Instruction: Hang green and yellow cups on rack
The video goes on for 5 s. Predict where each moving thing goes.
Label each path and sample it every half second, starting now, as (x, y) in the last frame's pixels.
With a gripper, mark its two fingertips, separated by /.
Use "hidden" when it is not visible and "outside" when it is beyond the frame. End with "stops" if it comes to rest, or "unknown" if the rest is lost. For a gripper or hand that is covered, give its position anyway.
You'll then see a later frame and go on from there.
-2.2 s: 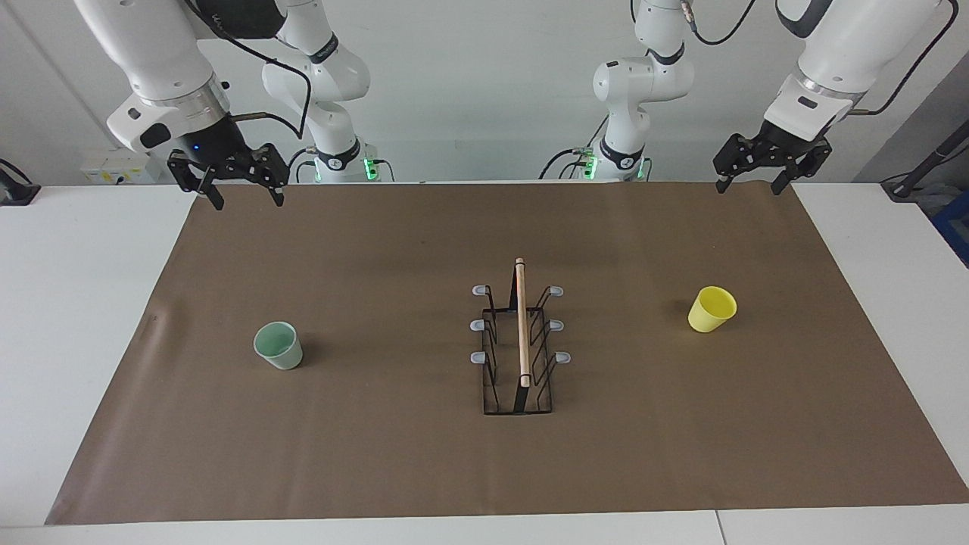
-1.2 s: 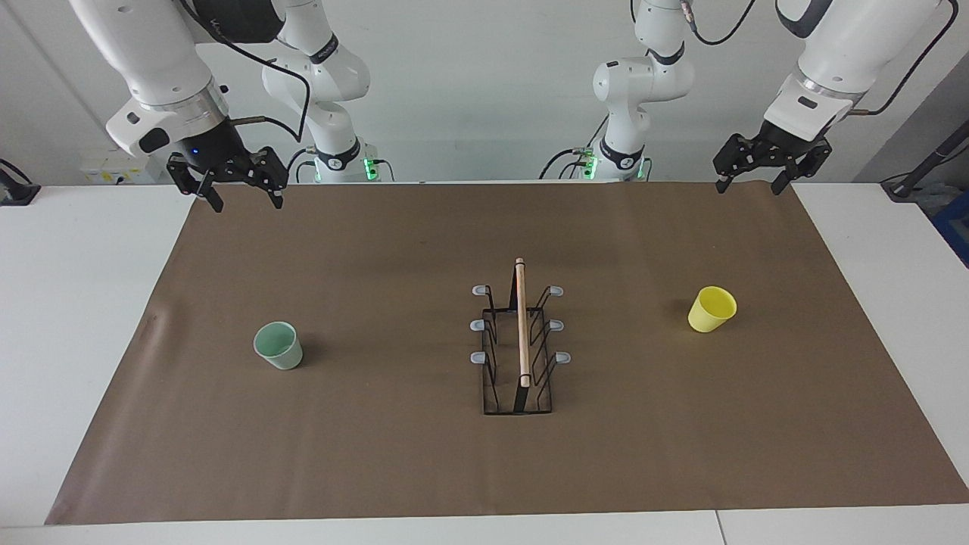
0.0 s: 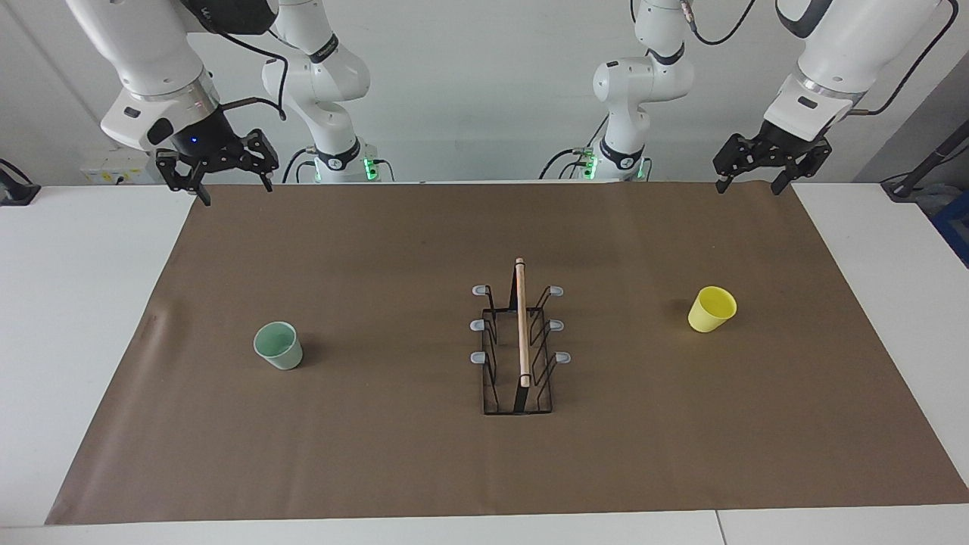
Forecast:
robot's left gripper: (723, 188)/(774, 189) (723, 188)/(774, 189) (723, 188)/(774, 189) (723, 188)/(774, 189) (723, 188)/(774, 189) (723, 188)/(774, 189) (718, 186)/(769, 187) (718, 191)/(766, 192) (779, 248)/(813, 237) (791, 291)/(790, 262) (780, 281)/(763, 252)
robot's right gripper: (209, 200)/(266, 188) (208, 232)/(259, 210) (238, 276)/(270, 246) (255, 326)/(272, 290) (297, 345)/(306, 309) (308, 358)/(313, 322) (300, 364)/(303, 329) (292, 370)/(292, 335) (285, 372)/(285, 337) (273, 369)/(273, 344) (271, 369)/(271, 345)

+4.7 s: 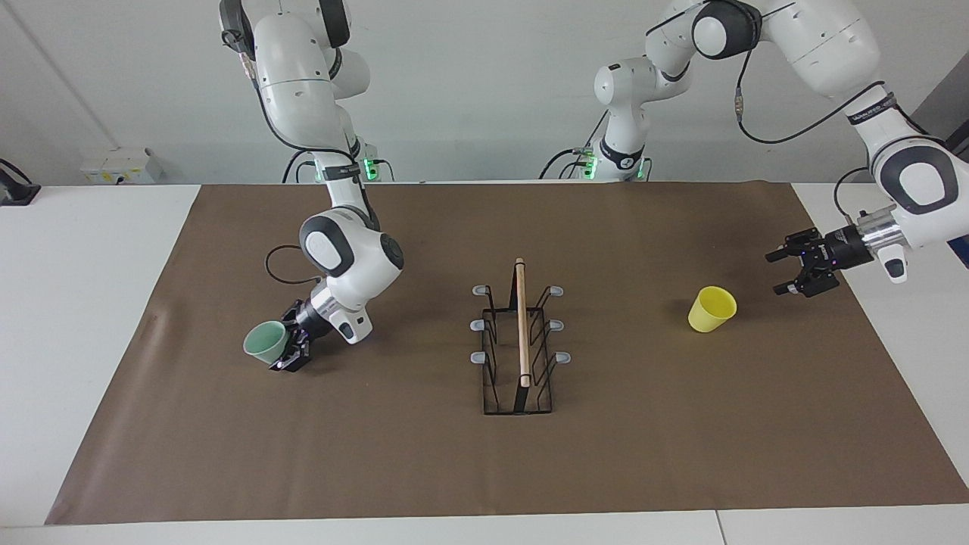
green cup: (268, 342) (270, 338) (302, 319) (354, 319) (400, 315) (415, 301) (432, 293) (465, 283) (482, 279) (484, 282) (484, 290)
robot's left gripper: (778, 290)/(771, 261) (775, 276)/(758, 248) (782, 282)/(756, 253) (756, 293)/(725, 266) (742, 305)/(709, 277) (738, 310)/(704, 284) (735, 320)/(700, 295) (734, 323)/(699, 298) (726, 330)/(691, 305) (720, 334)/(685, 310) (719, 334)/(693, 317)
robot's right gripper: (272, 369)/(272, 344) (271, 366)/(274, 341) (301, 344)/(312, 321) (343, 336)/(362, 313) (394, 338)/(419, 314) (418, 322)/(441, 294) (429, 318)/(454, 291) (472, 302)/(497, 277) (482, 301)/(507, 278) (484, 303)/(510, 279) (482, 311)/(507, 288)

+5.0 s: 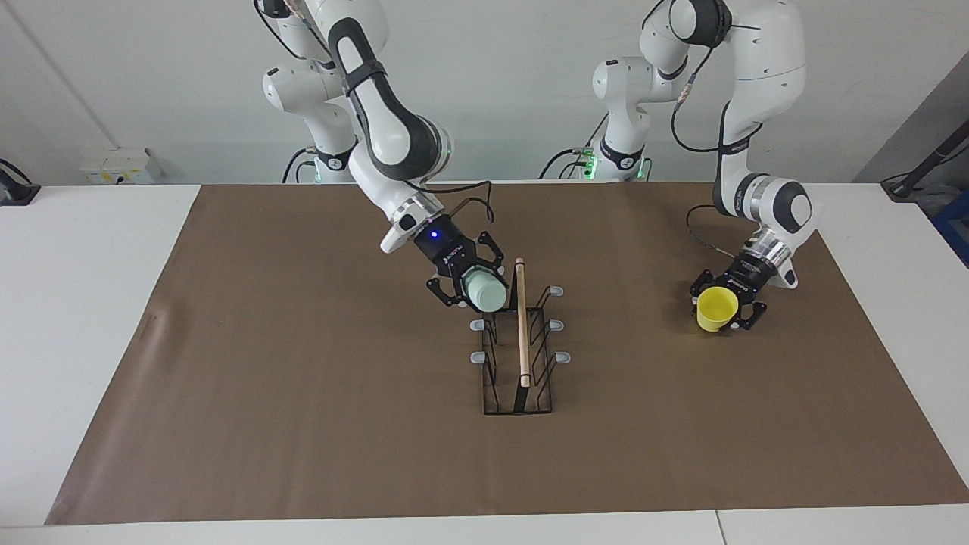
yellow cup: (716, 309) (732, 308) (746, 304) (756, 299) (773, 291) (776, 279) (738, 260) (687, 246) (644, 246) (609, 263) (586, 271)
robot's left gripper: (720, 334)/(694, 318) (739, 335)/(716, 318) (763, 334)/(745, 317) (760, 328)/(755, 311) (774, 319)/(779, 302) (780, 309)/(792, 287) (745, 283)/(758, 256) (700, 269)/(704, 243) (664, 266)/(669, 240) (614, 289)/(622, 264) (599, 296)/(607, 271)
robot's right gripper: (482, 312)/(507, 289) (482, 314)/(508, 293) (482, 311)/(505, 291) (481, 311)/(504, 290) (475, 309)/(508, 281) (458, 298)/(496, 272) (424, 304)/(465, 279) (385, 320)/(427, 298) (355, 338)/(392, 314) (327, 344)/(349, 313) (266, 324)/(283, 286)

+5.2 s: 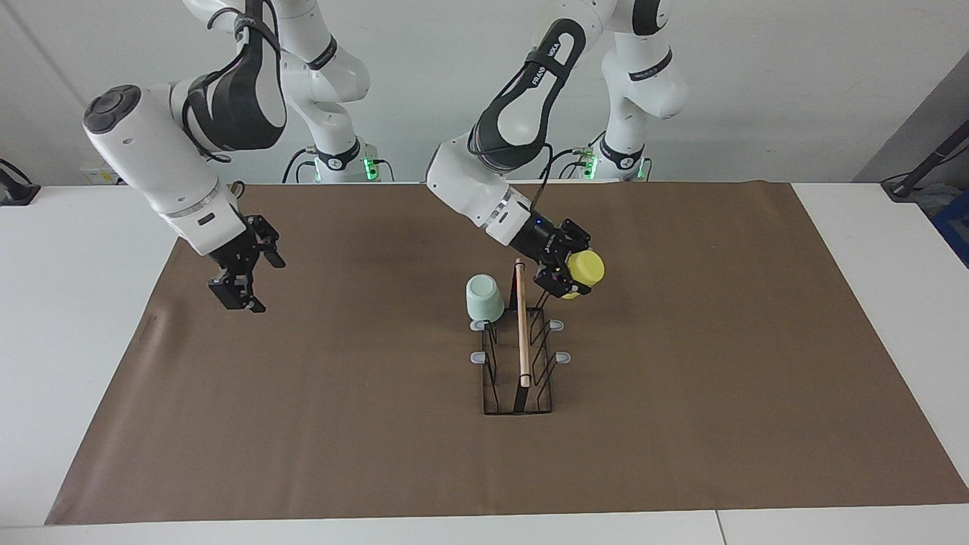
yellow cup: (580, 272) (574, 272) (568, 272) (562, 274) (559, 277) (553, 300) stops
robot's left gripper: (592, 294)/(601, 270) (586, 294)/(595, 270) (579, 294)/(589, 270) (573, 295)/(584, 271) (569, 297)/(580, 275) (559, 299)/(574, 269) (559, 299)/(575, 267) (600, 304)/(611, 269) (681, 318)/(687, 280) (742, 335)/(752, 298) (782, 319)/(802, 291)
robot's right gripper: (261, 309)/(279, 269) (284, 277)/(313, 238) (266, 243)/(313, 218) (284, 205)/(335, 197) (276, 203)/(327, 200) (278, 209)/(330, 205) (273, 215)/(326, 211) (261, 220)/(315, 219) stops

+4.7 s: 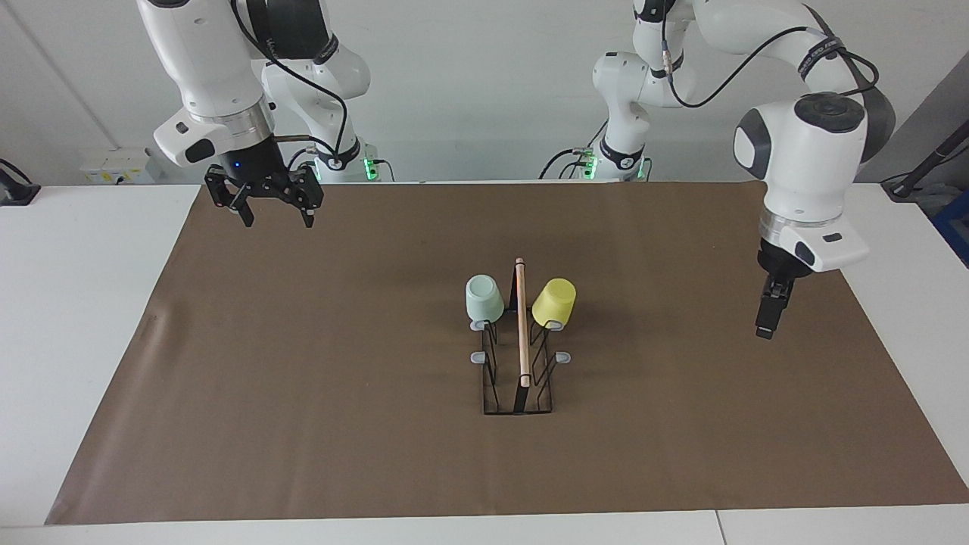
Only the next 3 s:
robot's left gripper: (765, 333)/(777, 298) (761, 297)/(794, 278) (729, 220)/(778, 217) (725, 180)/(775, 179) (722, 180)/(773, 180) (719, 190)/(769, 190) (720, 189)/(770, 189)

